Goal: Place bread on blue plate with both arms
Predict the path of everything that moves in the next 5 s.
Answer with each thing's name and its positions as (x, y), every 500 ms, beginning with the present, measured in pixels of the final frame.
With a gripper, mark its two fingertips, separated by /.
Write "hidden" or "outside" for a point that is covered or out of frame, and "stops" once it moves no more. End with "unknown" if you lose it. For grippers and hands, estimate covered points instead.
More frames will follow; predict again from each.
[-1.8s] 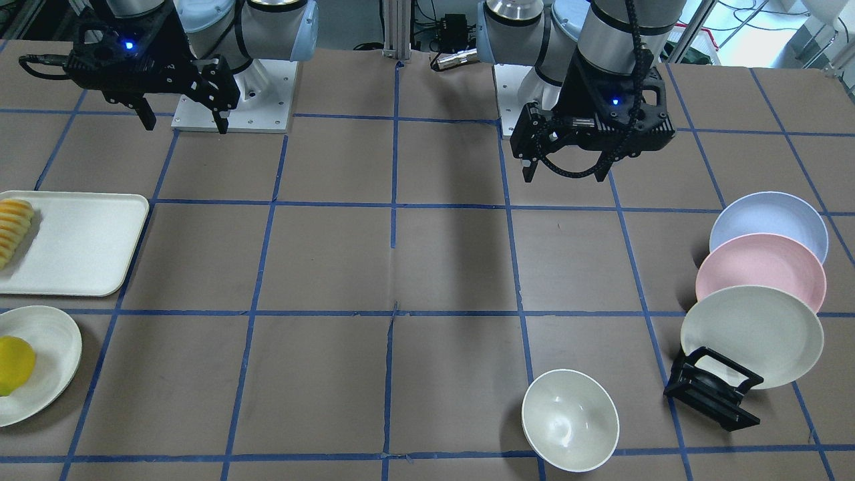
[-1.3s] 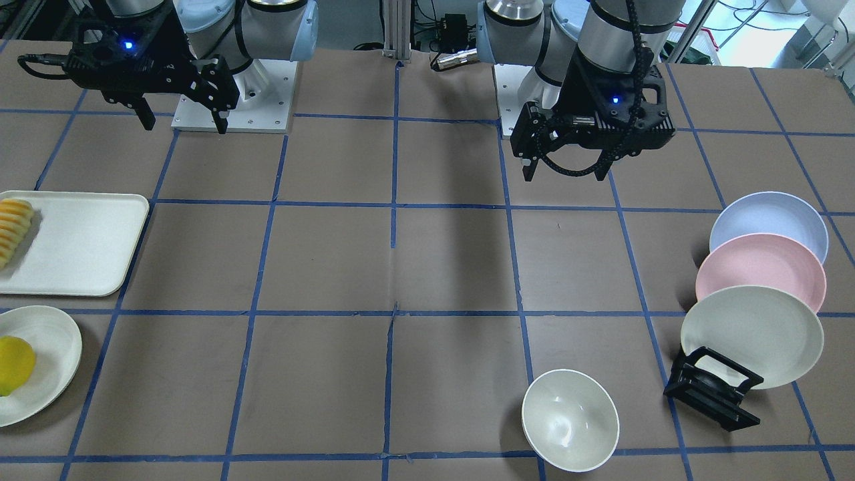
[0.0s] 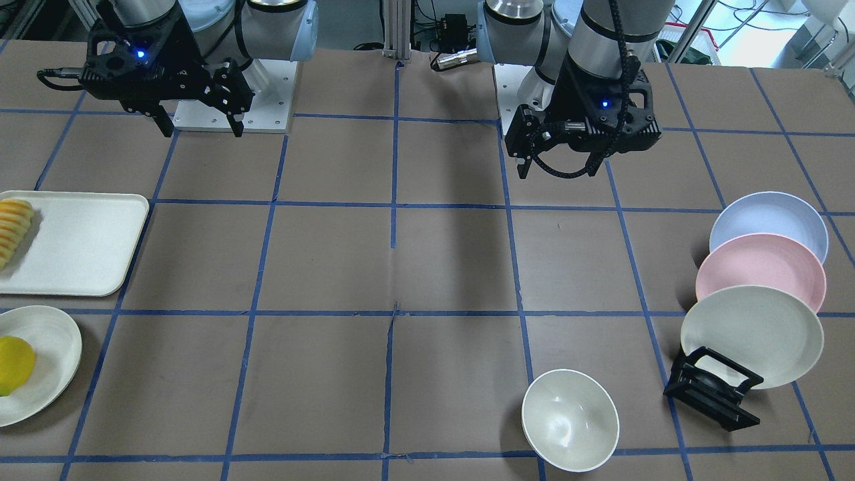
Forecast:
robot's left gripper: (586, 173)/(524, 175) (604, 177)/(542, 182) (715, 170)/(655, 188) (828, 154)/(789, 186) outside/(844, 192) (834, 174)/(817, 208) (824, 186)/(808, 219) (817, 194)/(803, 222) (807, 201)/(796, 225) (803, 211)/(799, 219) (807, 211)/(807, 211)
robot's right gripper: (238, 133)/(174, 133) (227, 153)/(165, 151) (153, 173)/(92, 171) (61, 196)/(0, 197) (7, 222)/outside (7, 235)/outside (16, 239)/outside (21, 239)/outside (18, 235)/outside outside outside

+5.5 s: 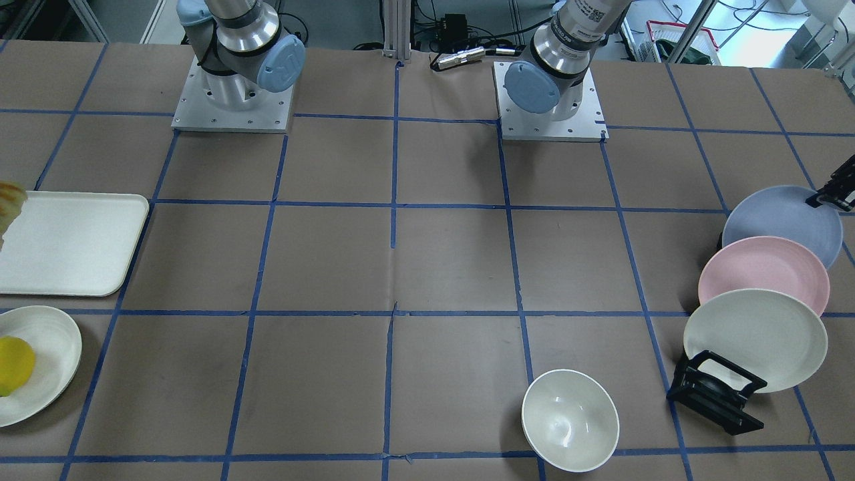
ridged yellow bread: (0, 218) (47, 215) (83, 211) (107, 208) (131, 207) (169, 206) (207, 205) (229, 237) (265, 277) (310, 308) (358, 317)
blue plate: (783, 230) (808, 202) (812, 186) (761, 218) (659, 275) (546, 299) (433, 322) (394, 320) stops
robot's left gripper: (813, 202)/(813, 202) (839, 172)/(839, 172) outside (819, 175)/(819, 175) (686, 265)/(686, 265) (546, 295)/(546, 295) (466, 298)/(466, 298) (435, 295)/(435, 295) (444, 292)/(421, 305) (489, 300)/(446, 317) (556, 260)/(499, 273)
robot's right gripper: outside (56, 213)/(49, 213) (94, 206)/(87, 206) (115, 203)/(107, 203) (137, 202)/(130, 202) (180, 199)/(174, 198) (217, 199)/(211, 199) (235, 231)/(228, 230) (271, 275)/(264, 275) (311, 301)/(304, 301) (371, 305)/(365, 305)

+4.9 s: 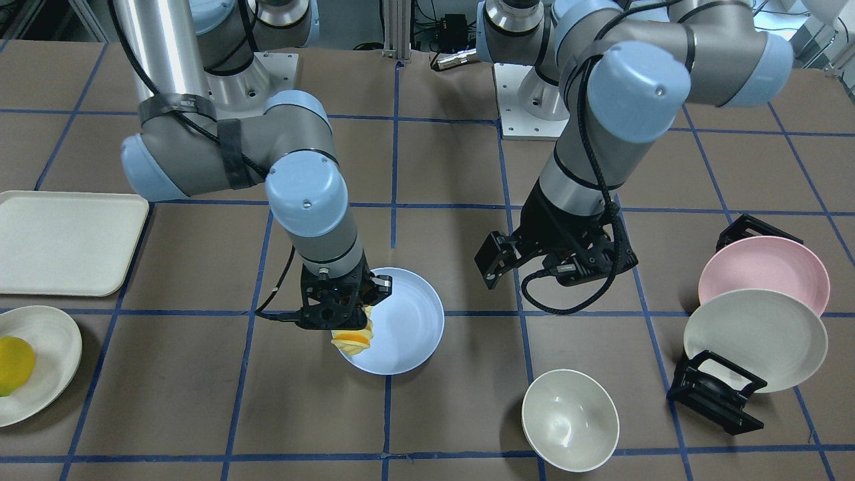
ridged yellow bread: (354, 318) (379, 313) (378, 313) (374, 313) stops
robot's left gripper: (546, 270)/(491, 283) (592, 217)/(529, 229) (594, 204)/(530, 216) (593, 202)/(529, 213) (587, 198)/(522, 207) (553, 187)/(486, 192) (560, 197)/(492, 201) (592, 211)/(523, 216) (602, 202)/(535, 206) (600, 189)/(534, 193) (601, 183)/(535, 187)
robot's right gripper: (360, 306)/(354, 306) (388, 299)/(383, 299) (401, 298)/(377, 298) (406, 300)/(354, 299) (324, 281)/(266, 276) (246, 188)/(183, 178) (237, 157)/(173, 146) stops

